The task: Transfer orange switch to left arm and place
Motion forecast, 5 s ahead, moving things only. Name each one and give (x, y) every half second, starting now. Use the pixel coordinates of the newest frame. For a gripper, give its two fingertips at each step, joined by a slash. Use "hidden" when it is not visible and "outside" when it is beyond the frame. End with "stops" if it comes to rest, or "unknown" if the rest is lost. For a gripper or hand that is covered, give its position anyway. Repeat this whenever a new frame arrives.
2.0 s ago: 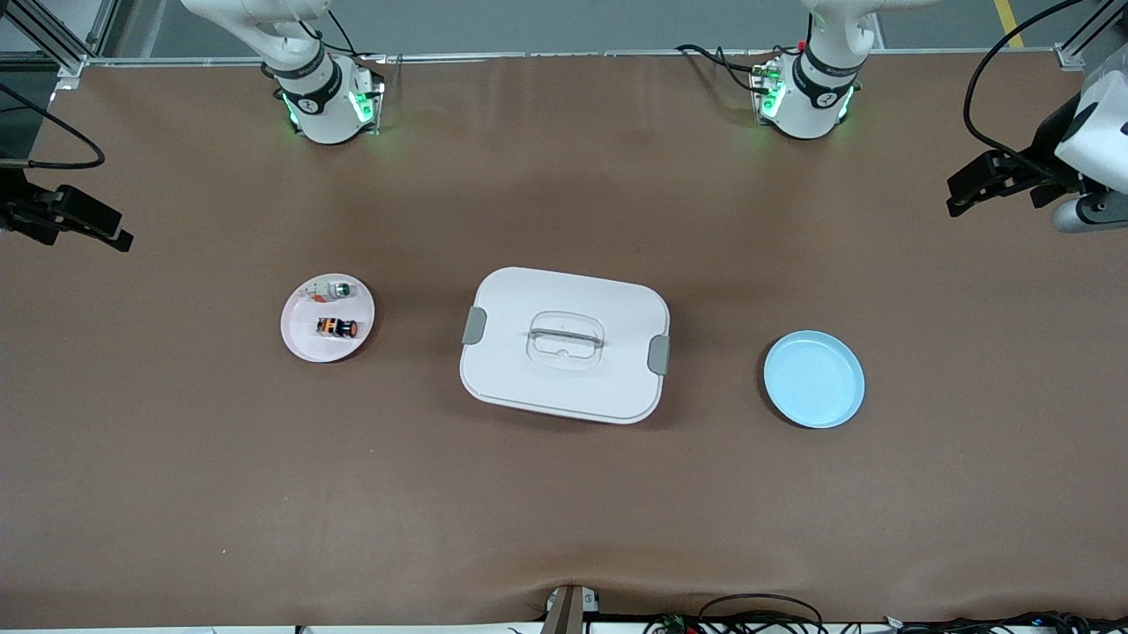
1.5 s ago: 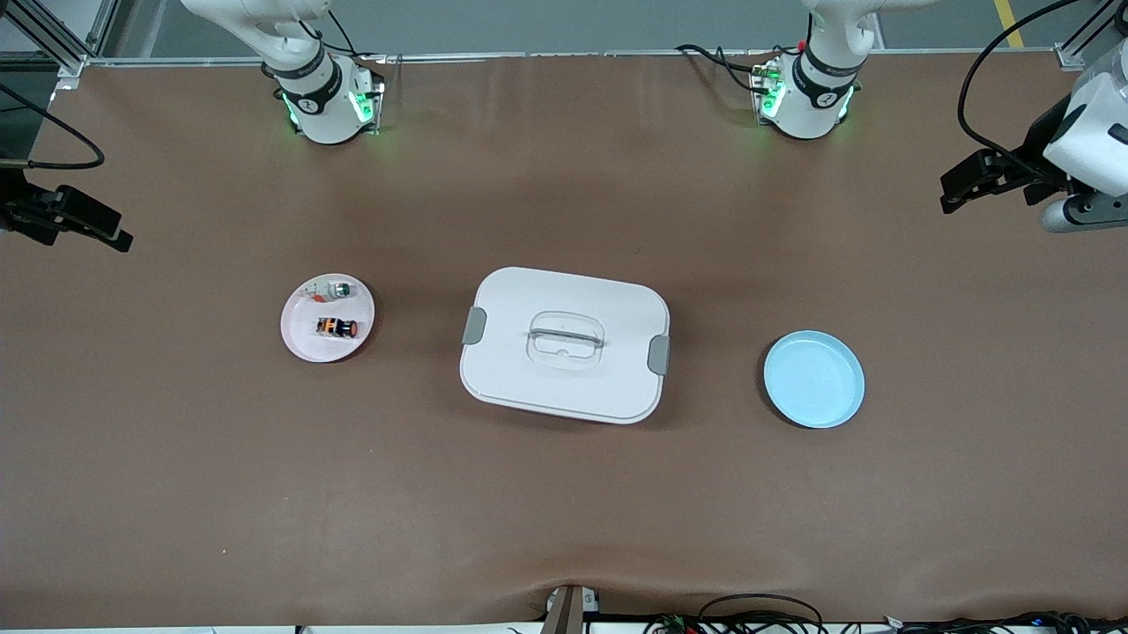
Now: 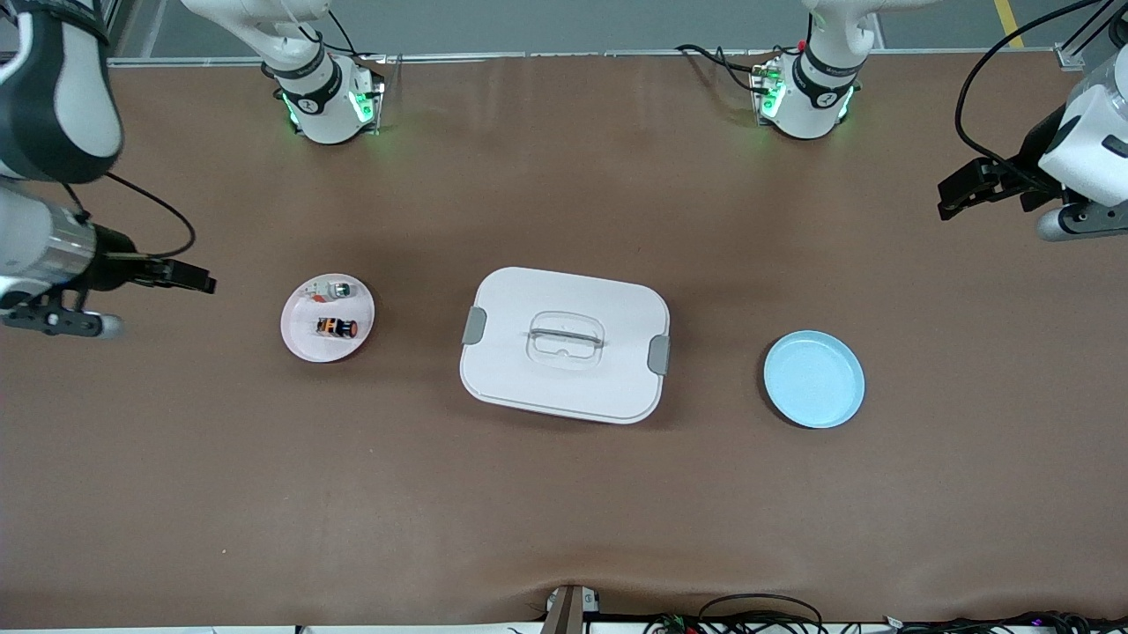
orange and black switch: (337, 328) (337, 328) (337, 328) (337, 328) (337, 328) (337, 328) (337, 328) (340, 325) (366, 308) (430, 293) (524, 296)
robot's right gripper: (157, 281)/(212, 287) (216, 300)/(266, 304) (254, 311)/(301, 314) (283, 325)/(329, 326) (301, 333)/(344, 333) (310, 332)/(352, 333) (316, 332)/(351, 333) (319, 328)/(351, 329) (336, 303)/(370, 312) (413, 273)/(443, 295) (518, 275)/(538, 311)

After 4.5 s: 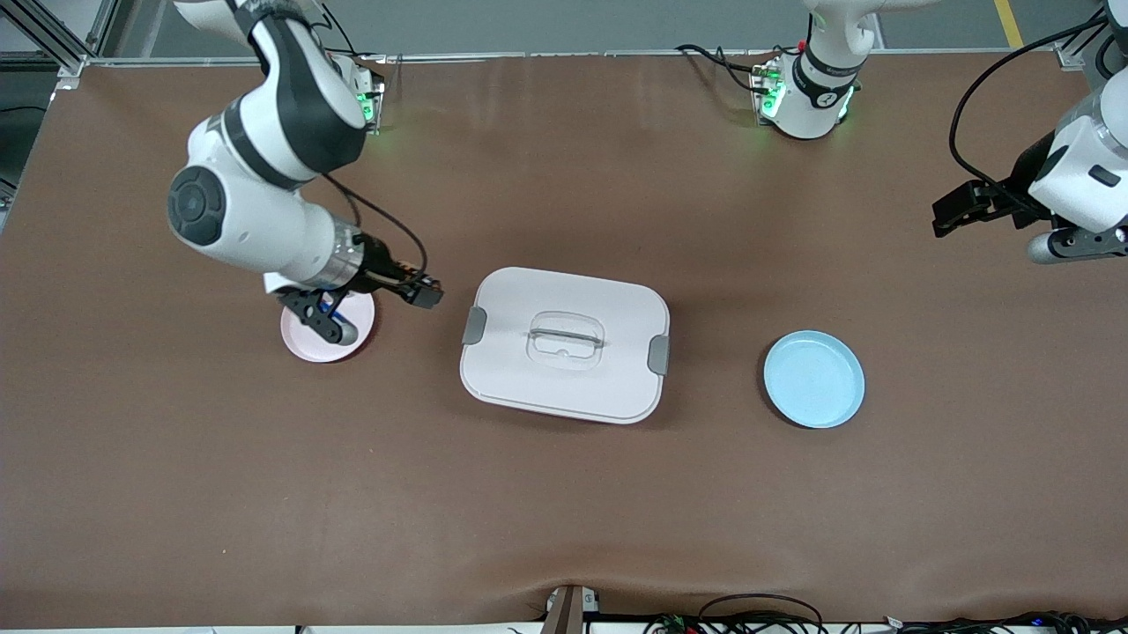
orange and black switch: (425, 292) (519, 296) (602, 304) (649, 285) (673, 266) (681, 260) (686, 255) (687, 253) (691, 250) (691, 250) (704, 263)
robot's left gripper: (939, 230)/(1012, 223) (937, 230)/(1010, 223) (909, 228)/(980, 224) (846, 247)/(909, 252) (754, 260)/(810, 276) (721, 256)/(762, 275) (700, 247)/(736, 266) (687, 243)/(720, 262) (673, 239)/(703, 255) (676, 243)/(696, 254) (683, 248)/(703, 258)
robot's right gripper: (407, 275)/(437, 296) (512, 273)/(533, 308) (608, 291)/(617, 332) (658, 271)/(659, 316) (684, 251)/(682, 297) (692, 246)/(687, 294) (698, 241)/(693, 290) (699, 241)/(694, 290) (708, 239)/(702, 288) (708, 239)/(702, 288) (706, 229)/(698, 295)

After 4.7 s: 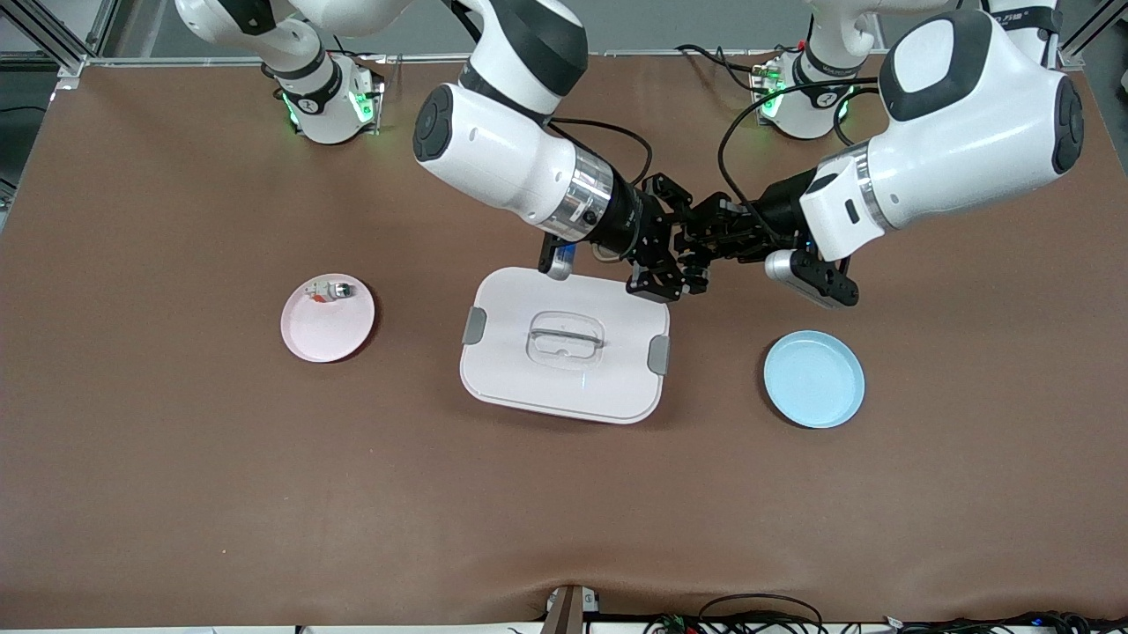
orange and black switch: (691, 250) (711, 270) (741, 286) (776, 303) (802, 326) (821, 350) (828, 367) (819, 377) stops
robot's left gripper: (676, 243)/(696, 254) (687, 251)/(708, 261) (723, 265)/(746, 274) (771, 285)/(795, 299) (816, 309)/(834, 328) (845, 343)/(856, 365) (838, 362)/(842, 383) (824, 377)/(825, 396) (820, 376)/(820, 396) (820, 372)/(821, 398) (834, 354)/(840, 401)
robot's right gripper: (708, 239)/(702, 289) (706, 229)/(698, 295) (643, 235)/(652, 298) (522, 270)/(555, 320) (382, 325)/(437, 335) (225, 312)/(288, 302) (117, 273)/(189, 270) (112, 266)/(182, 264) (87, 280)/(153, 283) (85, 279)/(151, 283) (72, 288)/(140, 294)

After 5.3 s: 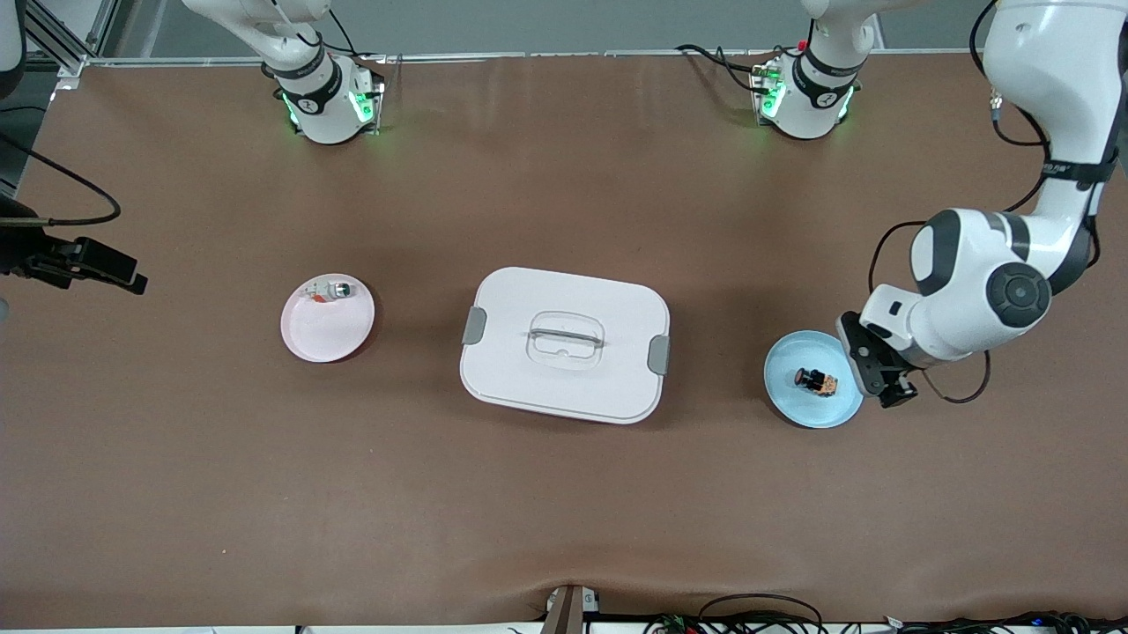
robot's left gripper: (851, 343)/(870, 391) (857, 310)/(901, 353) (880, 291)/(948, 310) (893, 282)/(966, 290) (935, 269)/(1012, 272) (942, 255)/(1017, 250) (960, 246)/(1036, 239) (974, 213)/(1051, 205) (972, 207)/(1050, 198) (961, 201)/(1037, 196) (958, 199)/(1035, 197)
robot's right gripper: (73, 281)/(141, 287) (77, 267)/(146, 271) (70, 264)/(140, 269) (68, 255)/(137, 261) (66, 247)/(135, 253) (66, 242)/(135, 248) (68, 237)/(137, 245) stops

